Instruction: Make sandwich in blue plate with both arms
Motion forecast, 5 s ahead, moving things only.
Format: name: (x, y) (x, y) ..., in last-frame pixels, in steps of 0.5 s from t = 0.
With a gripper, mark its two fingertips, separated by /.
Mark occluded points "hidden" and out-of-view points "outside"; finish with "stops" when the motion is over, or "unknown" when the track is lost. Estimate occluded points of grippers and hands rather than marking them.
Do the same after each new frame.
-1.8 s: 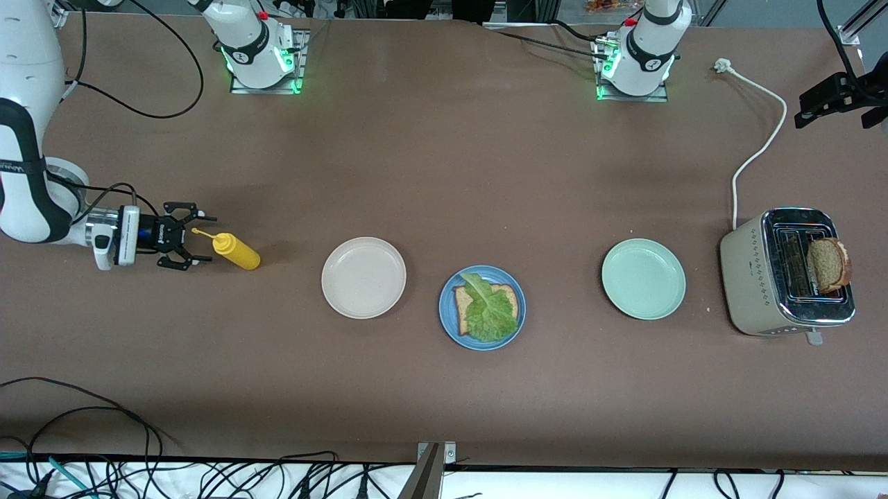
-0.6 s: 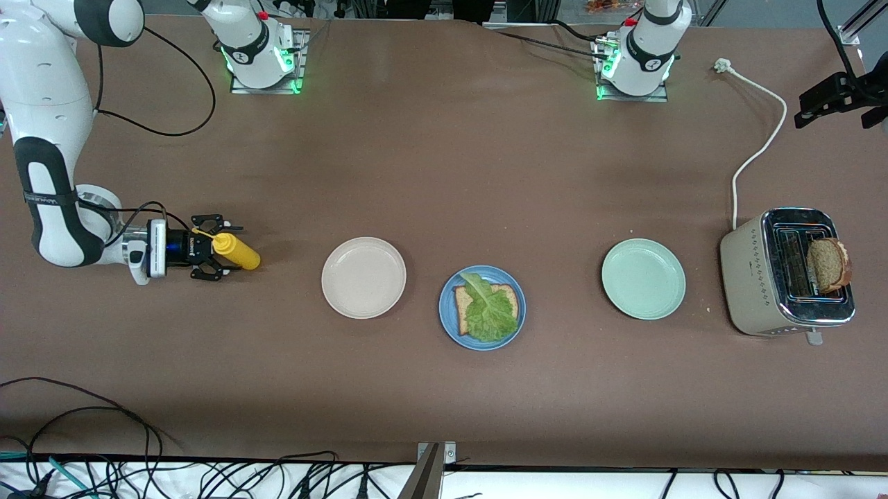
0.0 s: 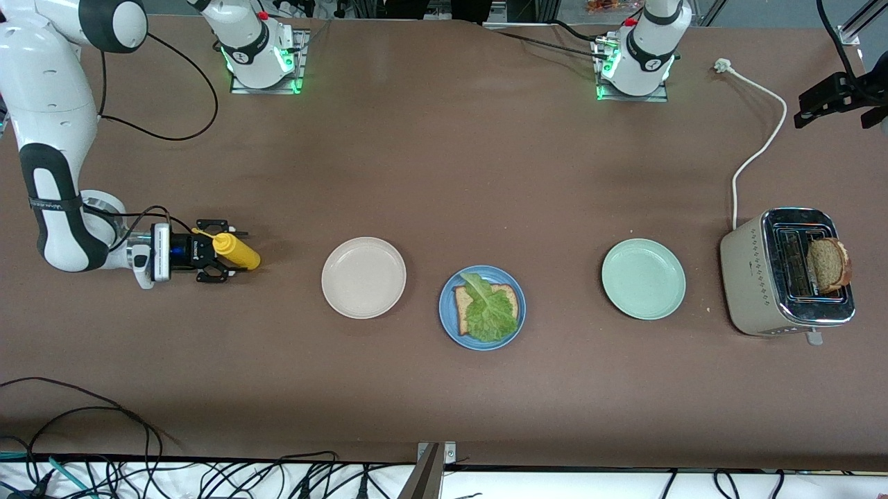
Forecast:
yellow mustard bottle: (236, 251) (238, 253) (231, 276) (278, 293) (350, 298) (409, 310) (425, 320) stops
robot's right gripper: (247, 266)/(247, 234) (249, 260)/(249, 246) (239, 282)/(240, 273) (277, 297)/(278, 294) (341, 305)/(342, 303) (391, 313)/(393, 310) (415, 326)/(416, 324) (406, 333)/(406, 332) (411, 333)/(411, 332) stops

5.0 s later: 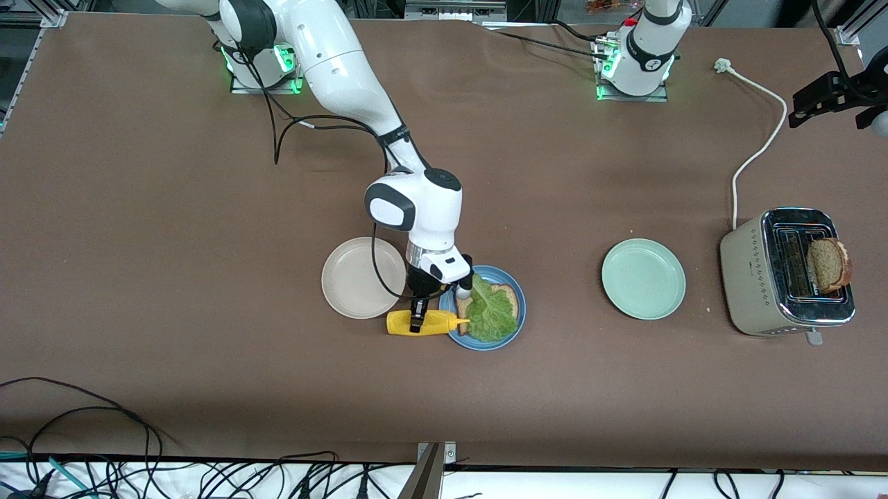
yellow mustard bottle: (423, 322) (424, 312) (409, 286) (349, 252) (265, 238) (250, 244) (236, 249) (233, 254) stops
robot's left gripper: (793, 122)/(856, 123) (794, 122)/(856, 122) (795, 122)/(858, 122) (797, 122)/(860, 122) (797, 122)/(860, 122) (798, 122)/(861, 122) (798, 122)/(861, 122) (799, 122)/(861, 122) (791, 130)/(853, 131) (804, 157)/(861, 153) (820, 201)/(877, 195)
robot's right gripper: (415, 331)/(415, 330) (416, 323)/(417, 322) (397, 293)/(399, 291) (330, 257)/(332, 255) (257, 247)/(258, 244) (222, 249)/(223, 246) (236, 254)/(236, 251) (244, 258)/(244, 256) (252, 261)/(252, 259) stops

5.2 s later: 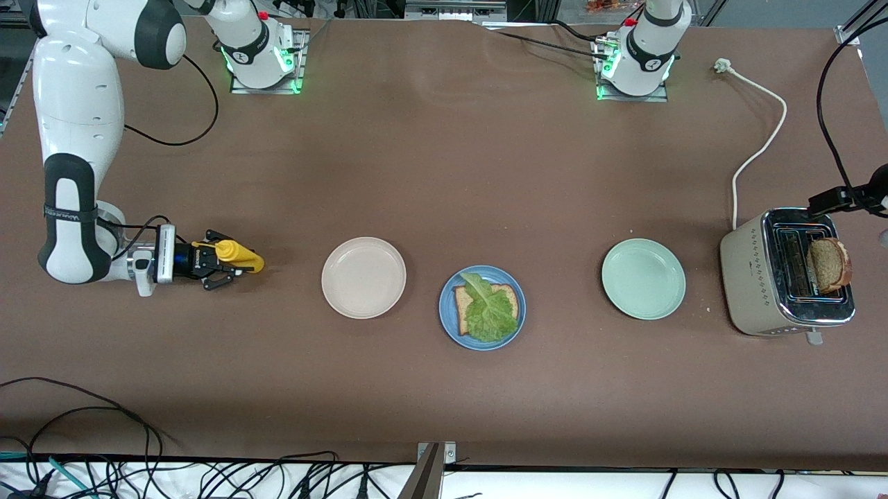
slice of brown bread: (821, 265) (821, 265) (821, 265) (821, 265) (821, 265) (821, 265) (829, 267) (849, 269) (849, 268) (832, 268) (743, 264)
robot's left gripper: (812, 213)/(868, 208) (815, 231)/(867, 234) (815, 238)/(861, 247) (815, 242)/(847, 248) (825, 245)/(845, 250) (831, 247)/(842, 249) (841, 250)/(847, 251) (875, 246)/(880, 247) outside (862, 239)/(868, 241) (726, 244)/(730, 245)
robot's right gripper: (254, 266)/(254, 252) (245, 277)/(246, 240) (222, 272)/(223, 236) (201, 269)/(201, 232) (152, 264)/(151, 223) (128, 239)/(135, 195) (124, 215)/(153, 181) (110, 207)/(160, 186) (132, 208)/(185, 198) (131, 195)/(183, 187) (127, 194)/(180, 187)

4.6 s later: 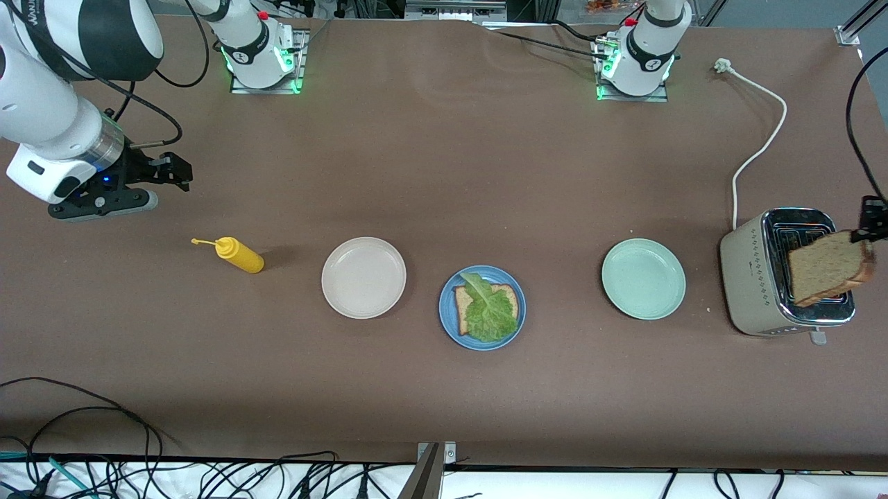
slice of brown bread: (830, 268) (730, 263) (631, 259) (559, 262) (512, 272) (492, 283) (492, 293) (492, 300) stops
robot's left gripper: (851, 239)/(856, 241) (711, 243)/(715, 245) (638, 239)/(641, 240) (564, 237)/(566, 237) (524, 252)/(525, 252) (511, 270)/(512, 271) (513, 276)/(514, 277) (512, 282)/(514, 283) (508, 285)/(516, 289) (510, 284)/(523, 292) (518, 284)/(533, 295)
robot's right gripper: (130, 195)/(183, 187) (126, 194)/(180, 187) (117, 194)/(172, 189) (102, 199)/(158, 195) (104, 200)/(159, 196) (103, 200)/(158, 196) (100, 200)/(155, 197) (102, 198)/(157, 199) stops

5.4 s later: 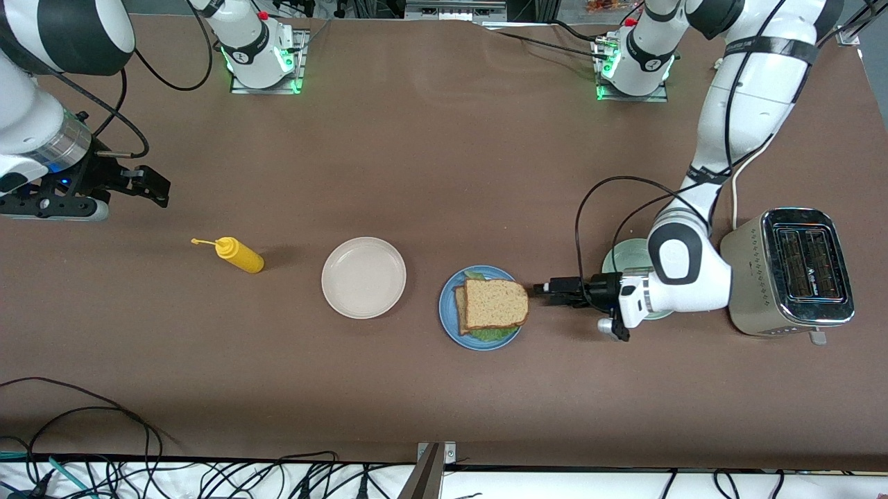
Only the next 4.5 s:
robot's left gripper: (534, 290)/(549, 300) (594, 270)/(622, 287) (648, 218)/(689, 235) (703, 171)/(754, 187) (758, 147)/(817, 158) (757, 153)/(816, 153) (751, 157)/(809, 155) (753, 157)/(813, 155) (757, 157)/(817, 154) (781, 156)/(843, 151)

